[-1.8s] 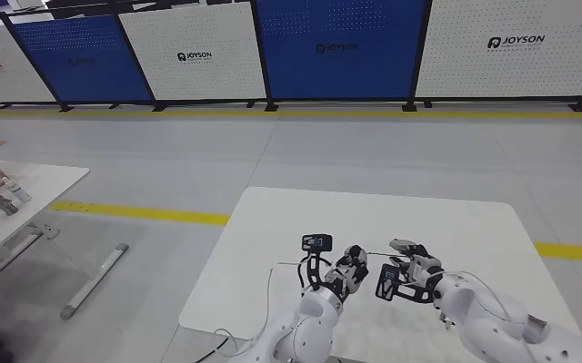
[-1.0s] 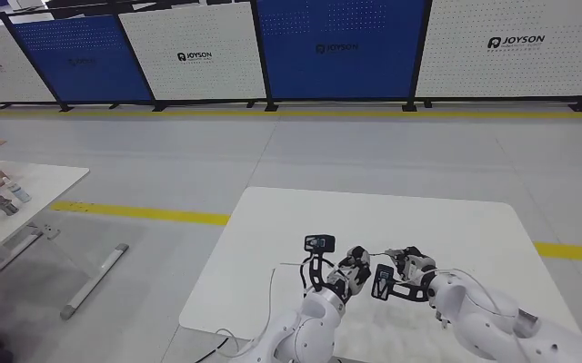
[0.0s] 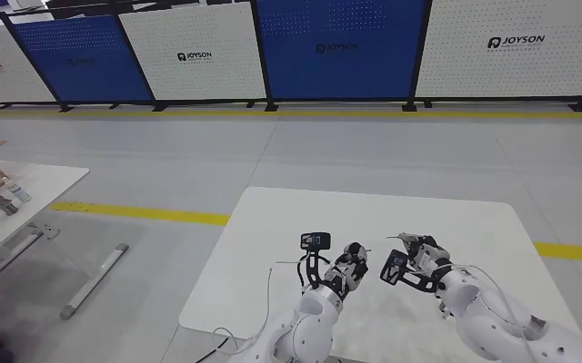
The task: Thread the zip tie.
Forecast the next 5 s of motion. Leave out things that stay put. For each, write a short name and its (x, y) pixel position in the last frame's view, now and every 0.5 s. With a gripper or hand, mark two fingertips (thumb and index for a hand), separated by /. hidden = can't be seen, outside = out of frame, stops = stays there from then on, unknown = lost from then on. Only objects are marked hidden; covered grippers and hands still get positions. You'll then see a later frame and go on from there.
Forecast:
black zip tie: (356, 253) (356, 253) (356, 253) (356, 253) (356, 253) (356, 253) (364, 258) (366, 258) (368, 262) (370, 266) (370, 267)
black zip tie: (405, 238) (417, 226) (425, 219) (420, 225) (412, 240) (413, 247) (411, 253) (411, 254) (410, 255) (408, 257) (406, 259)
robot's left gripper: (365, 245)/(365, 245) (365, 245)/(365, 245) (365, 245)/(365, 245) (365, 245)/(365, 245) (365, 245)/(365, 245) (365, 246)/(365, 246) (372, 256)/(373, 256) (373, 248)/(373, 248) (371, 252)/(372, 252) (373, 255)/(374, 255) (375, 258)/(375, 259)
robot's right gripper: (402, 234)/(403, 233) (417, 220)/(417, 220) (423, 215)/(424, 215) (411, 223)/(411, 222) (411, 234)/(411, 233) (412, 247)/(412, 246) (410, 250)/(410, 250) (409, 254)/(409, 253) (408, 256)/(408, 255) (405, 257)/(405, 257) (401, 259)/(402, 258)

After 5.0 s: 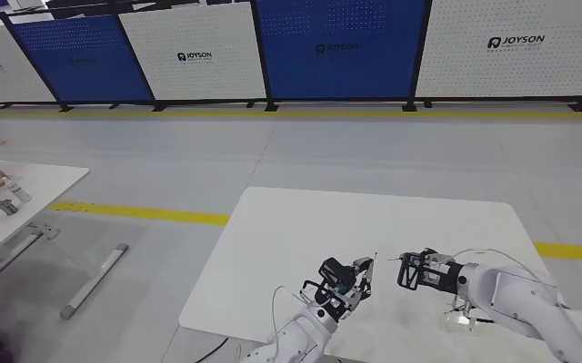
black zip tie: (370, 267) (376, 274) (378, 271) (377, 271) (375, 271) (376, 274) stops
robot's left gripper: (375, 258)/(375, 259) (379, 266)/(380, 266) (382, 266)/(383, 266) (382, 265)/(383, 265) (378, 266)/(379, 267) (380, 269)/(380, 270) (381, 271)/(382, 271) stops

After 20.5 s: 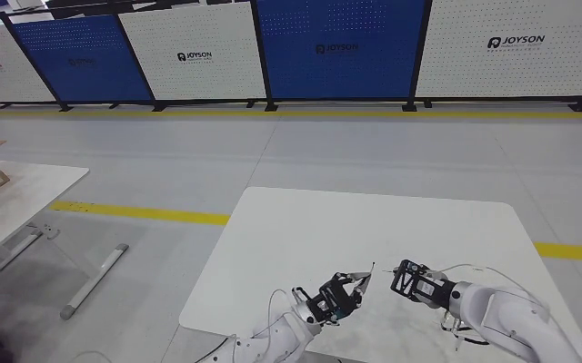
black zip tie: (368, 277) (356, 280) (358, 283) (363, 285) stops
black zip tie: (398, 272) (398, 272) (393, 275) (389, 276) stops
robot's left gripper: (373, 272)/(373, 273) (361, 277)/(362, 278) (364, 280)/(365, 281) (368, 281)/(368, 282) stops
robot's right gripper: (394, 274)/(395, 273) (394, 274)/(395, 273) (388, 277)/(388, 276) (385, 279)/(385, 278) stops

